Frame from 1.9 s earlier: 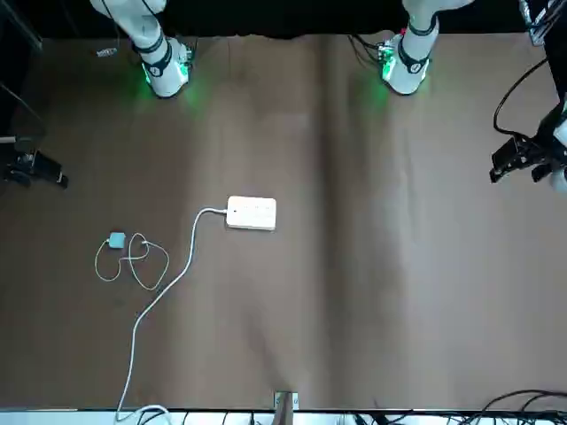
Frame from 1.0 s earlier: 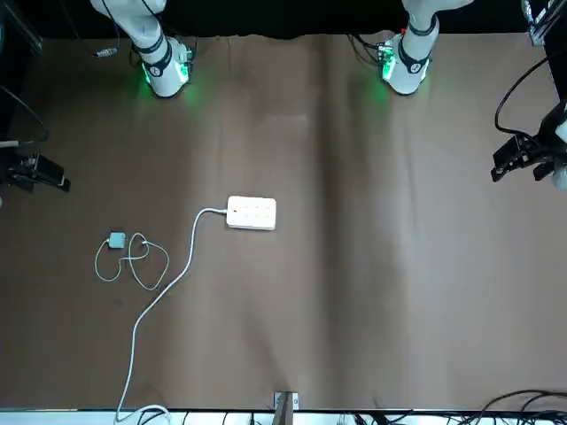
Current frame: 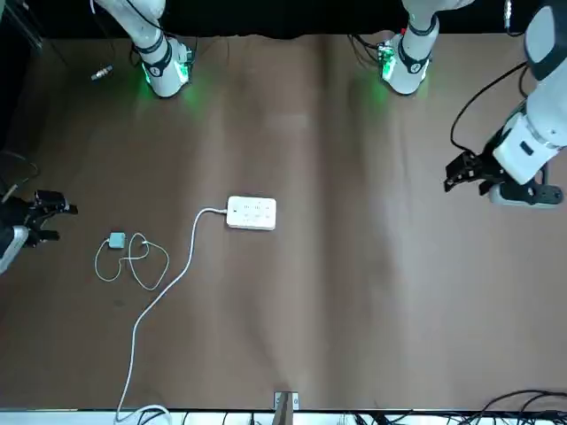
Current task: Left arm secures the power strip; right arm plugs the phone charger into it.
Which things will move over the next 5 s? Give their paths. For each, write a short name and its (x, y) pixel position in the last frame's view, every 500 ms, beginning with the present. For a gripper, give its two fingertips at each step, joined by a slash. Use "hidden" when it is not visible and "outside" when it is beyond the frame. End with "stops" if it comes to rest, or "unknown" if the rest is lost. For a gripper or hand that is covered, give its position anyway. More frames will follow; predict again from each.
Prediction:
left gripper: (76, 210)/(58, 236) (80, 221)/(72, 256) (93, 228)/(87, 264) (106, 227)/(100, 262) (114, 227)/(110, 258) (120, 227)/(115, 256) (121, 228)/(117, 254) (122, 229)/(118, 253) stops
right gripper: (445, 183)/(447, 191) (412, 182)/(412, 190) (365, 194)/(366, 201) (333, 210)/(335, 217) (309, 220)/(311, 226) (291, 221)/(292, 228) (279, 213)/(280, 219) (267, 205)/(268, 211) (264, 206)/(265, 212) (263, 211)/(265, 216) (264, 212)/(266, 218)

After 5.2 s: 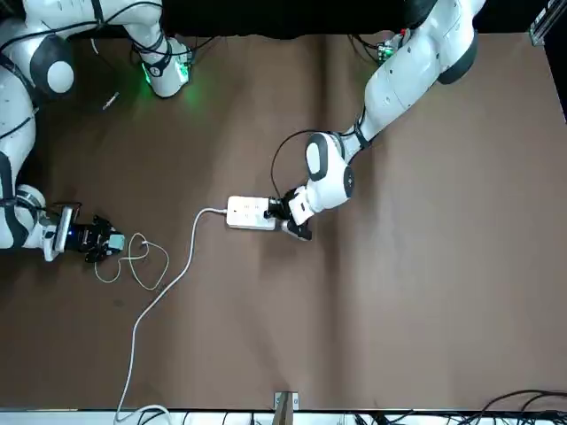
light blue phone charger: (116, 242) (104, 251) (91, 257) (92, 253) (112, 244) (133, 235) (172, 227) (206, 217) (222, 210) (232, 204) (237, 204)
left gripper: (120, 234)/(117, 251) (108, 243)/(105, 261) (97, 247)/(92, 267) (101, 243)/(96, 262) (121, 234)/(117, 250) (144, 226)/(139, 239) (182, 220)/(178, 230) (216, 210)/(212, 220) (232, 205)/(227, 213) (243, 198)/(238, 206) (246, 199)/(242, 207)

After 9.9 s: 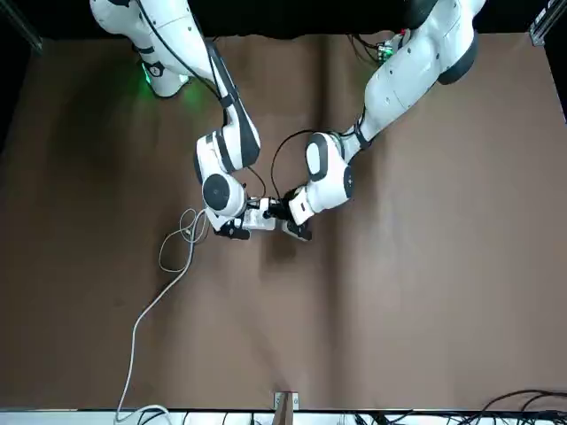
left gripper: (256, 202)/(249, 209) (256, 201)/(248, 209) (257, 201)/(247, 209) (263, 202)/(255, 208) (241, 216)/(237, 223) (177, 236)/(174, 244) (101, 240)/(98, 249) (63, 211)/(61, 221) (54, 177)/(50, 186) (51, 170)/(47, 179) (47, 170)/(43, 180)
right gripper: (264, 212)/(266, 218) (264, 212)/(266, 218) (264, 212)/(266, 218) (264, 212)/(266, 218) (264, 212)/(266, 218) (263, 215)/(265, 220) (267, 220)/(268, 226) (291, 227)/(292, 233) (334, 234)/(334, 241) (382, 227)/(382, 235) (460, 218)/(462, 226)

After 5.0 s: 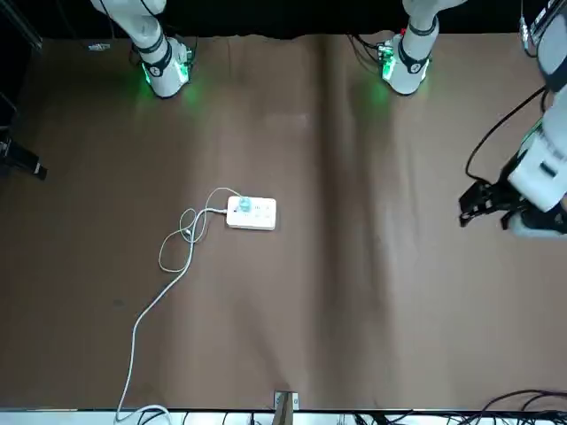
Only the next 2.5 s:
right gripper: (460, 218)/(462, 226) (481, 191)/(484, 200) (489, 178)/(492, 187) (497, 173)/(501, 183) (499, 167)/(502, 177) (500, 164)/(503, 174)

